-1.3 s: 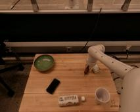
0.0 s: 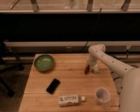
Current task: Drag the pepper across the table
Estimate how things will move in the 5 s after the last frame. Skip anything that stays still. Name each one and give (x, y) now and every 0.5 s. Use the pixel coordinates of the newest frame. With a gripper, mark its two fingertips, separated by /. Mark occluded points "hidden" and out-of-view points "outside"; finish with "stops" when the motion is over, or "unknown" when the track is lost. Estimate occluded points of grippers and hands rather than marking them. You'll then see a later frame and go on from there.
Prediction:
dark red pepper: (87, 70) (87, 69) (87, 69) (88, 69) (88, 68) (88, 67) (88, 65) (88, 64) (88, 63) (88, 62) (88, 61)
robot's right gripper: (87, 69)/(87, 69) (87, 69)/(87, 69) (88, 69)/(87, 68) (88, 69)/(87, 68) (88, 68)/(87, 68) (89, 66)/(88, 65) (89, 64)/(88, 64) (88, 63)/(88, 62) (89, 62)/(86, 61) (92, 62)/(83, 59) (93, 62)/(83, 59)

